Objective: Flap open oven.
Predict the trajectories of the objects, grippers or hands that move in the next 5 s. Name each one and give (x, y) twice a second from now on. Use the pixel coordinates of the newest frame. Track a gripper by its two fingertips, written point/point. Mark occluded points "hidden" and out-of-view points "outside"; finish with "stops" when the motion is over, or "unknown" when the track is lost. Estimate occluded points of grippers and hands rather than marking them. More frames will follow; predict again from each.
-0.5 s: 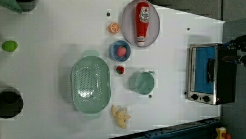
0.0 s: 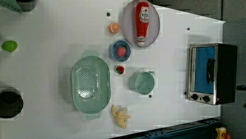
blue oven door with black handle: (204, 71) (204, 71) (204, 71) (204, 71) (204, 71) (204, 71) (204, 71) (204, 71) (203, 71) (201, 70) (193, 70)
robot gripper: (237, 88)/(238, 87) (234, 89)/(235, 89) (231, 91)/(232, 90) (230, 85)/(231, 84) (224, 79)/(226, 78) (220, 74)/(222, 74) (215, 73)/(217, 73) (212, 73)/(214, 72) (209, 72)/(211, 72) (202, 71)/(205, 71) (188, 71)/(191, 71)

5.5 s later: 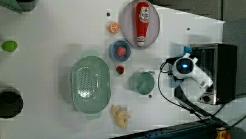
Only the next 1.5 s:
robot gripper: (173, 72)/(176, 72) (171, 71)/(175, 71) (173, 68)/(177, 69) (175, 66)/(178, 67)

